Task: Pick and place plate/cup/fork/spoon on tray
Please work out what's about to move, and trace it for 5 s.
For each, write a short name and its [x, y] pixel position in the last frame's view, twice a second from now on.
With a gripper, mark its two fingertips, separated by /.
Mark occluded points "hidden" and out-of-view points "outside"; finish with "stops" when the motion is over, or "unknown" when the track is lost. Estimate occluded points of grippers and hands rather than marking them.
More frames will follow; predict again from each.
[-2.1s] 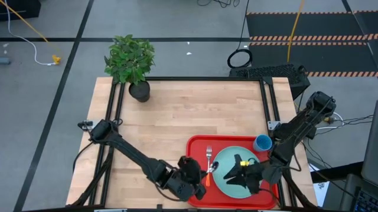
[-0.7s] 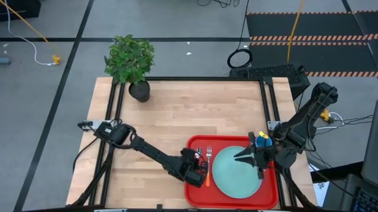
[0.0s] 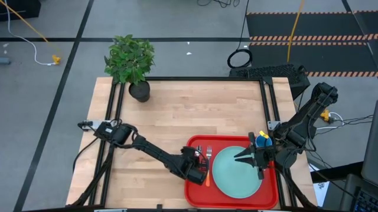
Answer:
robot's left gripper: [196, 158]/[198, 158] [197, 157]/[199, 158] [198, 159]/[199, 160] [198, 174]/[198, 174] [194, 171]/[194, 171] [194, 171]/[194, 171] [197, 177]/[197, 177] [196, 181]/[196, 181] [199, 180]/[199, 180] [198, 179]/[198, 179] [201, 178]/[201, 178]

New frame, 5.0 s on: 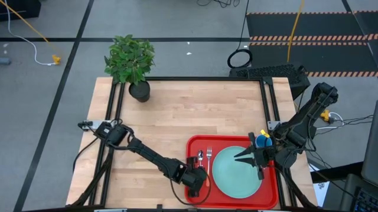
robot's left gripper: [201, 178]/[201, 178] [200, 178]/[200, 178] [211, 171]/[211, 171] [207, 147]/[207, 147] [201, 133]/[201, 133] [190, 138]/[190, 138] [183, 131]/[183, 131] [181, 130]/[181, 130] [179, 124]/[179, 124] [172, 119]/[172, 119] [164, 118]/[164, 118]
robot's right gripper: [235, 159]/[234, 157] [235, 159]/[234, 157] [235, 159]/[235, 157] [241, 145]/[241, 145] [244, 138]/[244, 138] [239, 132]/[239, 132] [235, 132]/[235, 132] [234, 131]/[234, 131] [234, 130]/[234, 130] [237, 128]/[237, 128] [237, 126]/[237, 126]

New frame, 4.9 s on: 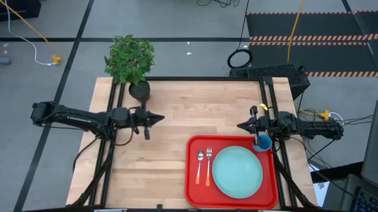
robot's left gripper: [166, 118]/[166, 118] [159, 121]/[159, 121] [158, 125]/[158, 125] [152, 123]/[152, 123] [148, 125]/[148, 125] stops

